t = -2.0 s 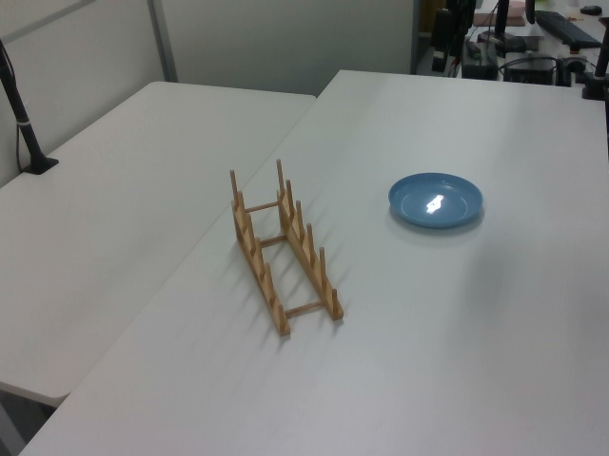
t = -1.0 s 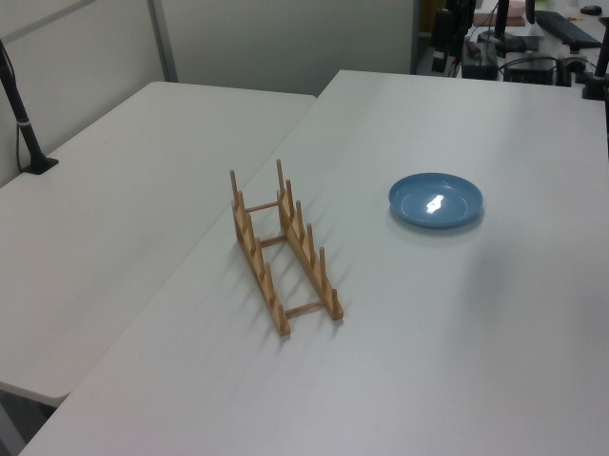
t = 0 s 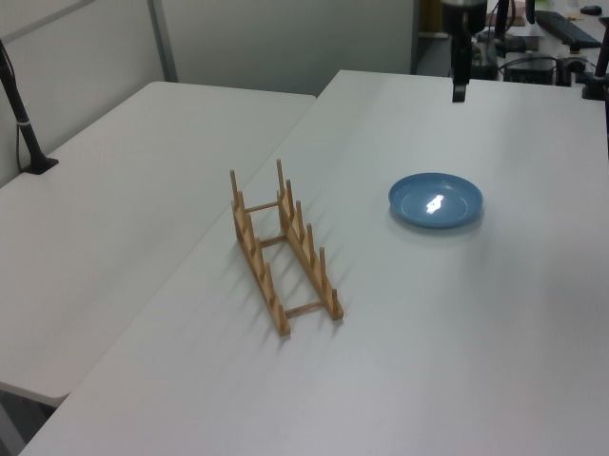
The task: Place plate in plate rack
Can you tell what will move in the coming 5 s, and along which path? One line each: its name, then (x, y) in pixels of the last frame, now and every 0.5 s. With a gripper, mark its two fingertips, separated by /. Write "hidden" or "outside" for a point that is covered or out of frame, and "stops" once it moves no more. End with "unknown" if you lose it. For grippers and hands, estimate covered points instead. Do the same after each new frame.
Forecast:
blue plate: (436, 200) (436, 200) (436, 200) (436, 200) (435, 200) (421, 196) (405, 170) (379, 109) (356, 79) (330, 95) (297, 134)
gripper: (457, 81)/(458, 102) (460, 108)/(456, 129) (457, 134)/(452, 154) (451, 163)/(441, 182) (446, 178)/(440, 184) (440, 179)/(439, 180) (424, 141)/(423, 142) (394, 75)/(394, 75) (379, 42)/(379, 43) (360, 41)/(359, 43) (325, 92)/(324, 94)

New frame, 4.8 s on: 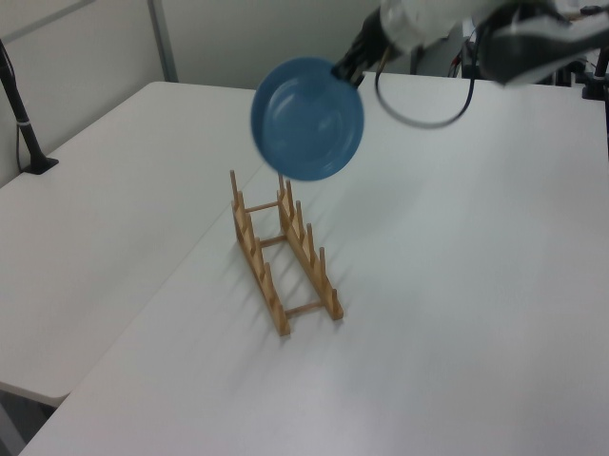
blue plate: (307, 119) (278, 162) (268, 175) (262, 181) (257, 174) (257, 171) (259, 176) (266, 190) (275, 204) (281, 211) (283, 213)
gripper: (339, 68)/(338, 70) (310, 116)/(308, 118) (298, 129)/(297, 131) (294, 137)/(293, 139) (292, 133)/(290, 135) (290, 126)/(289, 128) (294, 131)/(292, 133) (299, 147)/(298, 149) (304, 160)/(303, 162) (310, 157)/(303, 171) (323, 133)/(297, 169)

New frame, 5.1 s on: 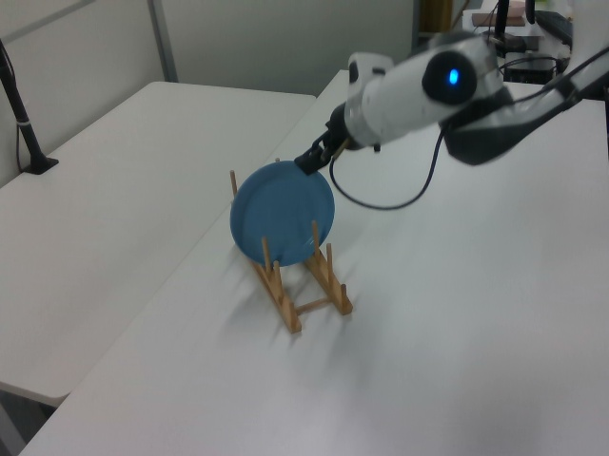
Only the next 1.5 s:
gripper: (328, 129)/(299, 162) (381, 110)/(343, 130) (443, 87)/(399, 94) (465, 53)/(430, 59)

